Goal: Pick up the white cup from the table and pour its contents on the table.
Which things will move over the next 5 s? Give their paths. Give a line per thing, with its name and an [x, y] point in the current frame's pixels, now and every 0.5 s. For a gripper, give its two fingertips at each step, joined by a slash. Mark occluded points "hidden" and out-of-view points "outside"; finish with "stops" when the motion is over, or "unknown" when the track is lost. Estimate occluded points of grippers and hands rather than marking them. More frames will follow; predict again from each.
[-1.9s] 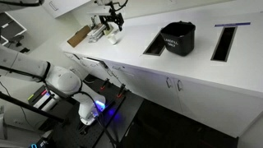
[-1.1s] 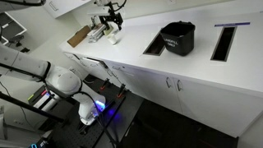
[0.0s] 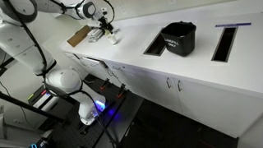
white paper cup: [112, 39] [112, 39] [112, 39] [112, 39] [112, 39] [113, 40] [114, 39] [118, 38] [123, 39] [122, 40] [122, 42]
gripper: [112, 34]/[105, 33] [115, 35]/[109, 34] [116, 35]/[110, 34] [117, 36]/[111, 36] [118, 39]/[114, 39] [116, 41]/[116, 41] [116, 40]/[116, 40] [121, 37]/[121, 37] [125, 37]/[125, 37] [123, 38]/[123, 38] [123, 39]/[123, 39]

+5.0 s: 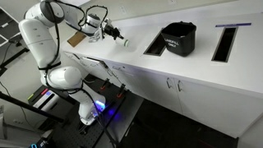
white paper cup: [122, 42] [123, 38] [126, 36] [130, 35] [130, 35] [131, 35] [131, 35] [130, 33] [128, 30] [124, 27] [121, 27]
gripper: [123, 39]/[123, 39] [123, 37]/[123, 37] [126, 32]/[126, 32] [129, 32]/[129, 32] [130, 32]/[130, 32] [130, 32]/[130, 32] [130, 32]/[130, 32] [129, 30]/[129, 30] [127, 27]/[127, 27] [123, 24]/[123, 24] [122, 23]/[122, 23]

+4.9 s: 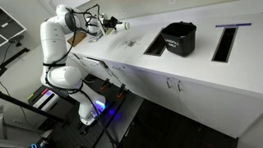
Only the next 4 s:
white paper cup: [122, 27] [118, 27] [113, 31] [109, 36] [108, 39] [107, 41] [106, 44] stops
gripper: [122, 24]/[122, 24] [119, 24]/[119, 24] [115, 29]/[114, 29] [111, 34]/[111, 34] [109, 40]/[109, 40] [109, 42]/[108, 42] [109, 43]/[108, 44] [110, 40]/[105, 43] [106, 32]/[100, 37]

